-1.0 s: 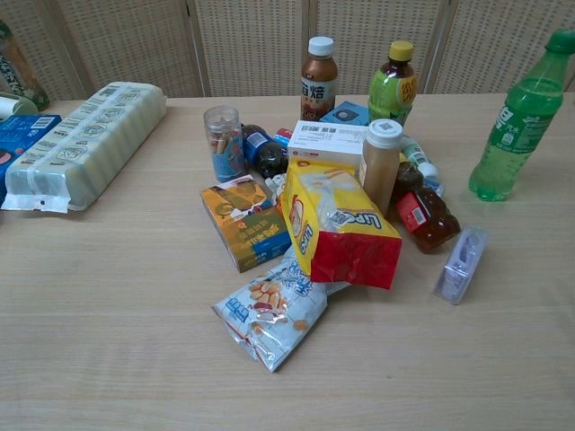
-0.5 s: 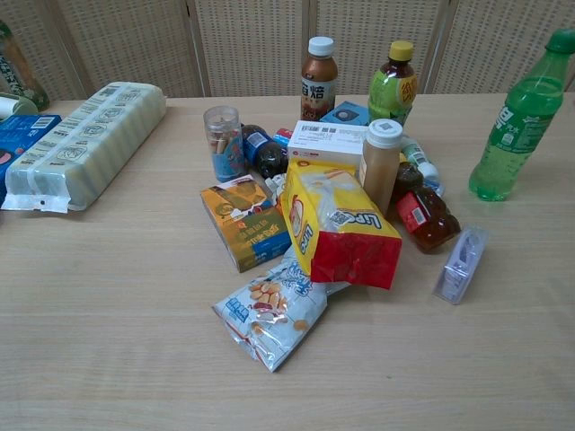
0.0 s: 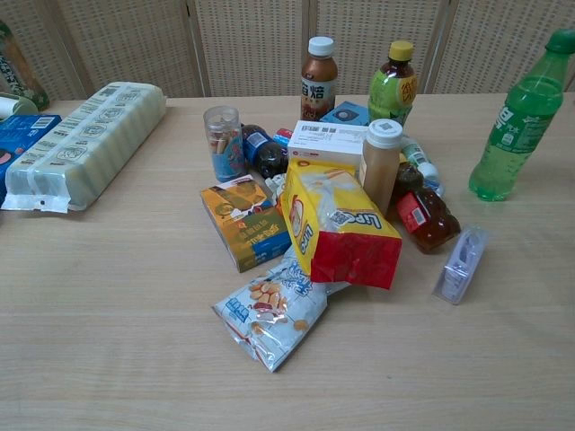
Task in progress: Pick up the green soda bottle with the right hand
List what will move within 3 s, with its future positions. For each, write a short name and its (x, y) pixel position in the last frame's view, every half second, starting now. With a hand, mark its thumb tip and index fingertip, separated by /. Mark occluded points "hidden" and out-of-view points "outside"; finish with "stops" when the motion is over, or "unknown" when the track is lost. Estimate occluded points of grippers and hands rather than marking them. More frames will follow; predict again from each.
green soda bottle: (520, 124) (520, 124) (518, 123) (515, 120) (520, 110) (548, 64) (559, 22)
right robot hand: outside (560, 111)/(573, 81) (518, 124)/(549, 82) (490, 123)/(528, 86) (497, 103)/(533, 74) (534, 57)/(564, 31) outside

